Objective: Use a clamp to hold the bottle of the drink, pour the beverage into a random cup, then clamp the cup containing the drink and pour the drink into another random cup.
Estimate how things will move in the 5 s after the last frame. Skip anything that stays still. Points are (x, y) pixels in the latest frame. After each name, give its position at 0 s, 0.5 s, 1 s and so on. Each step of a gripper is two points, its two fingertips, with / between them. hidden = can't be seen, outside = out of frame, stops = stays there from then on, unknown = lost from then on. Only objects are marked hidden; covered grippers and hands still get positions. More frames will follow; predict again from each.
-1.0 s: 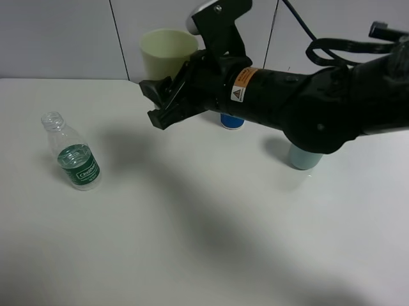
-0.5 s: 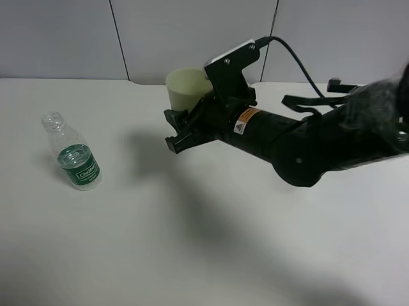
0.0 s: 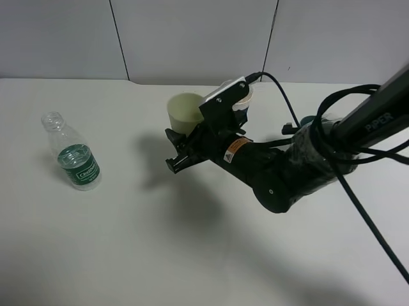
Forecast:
pale green cup: (188, 124) (191, 142) (192, 146) stops
black robot gripper: (167, 131)/(203, 124) (172, 148)/(205, 140) (171, 153)/(209, 143) (170, 154)/(213, 141) (163, 143)/(209, 131) (164, 128)/(211, 116) (239, 77)/(281, 70) outside outside outside outside

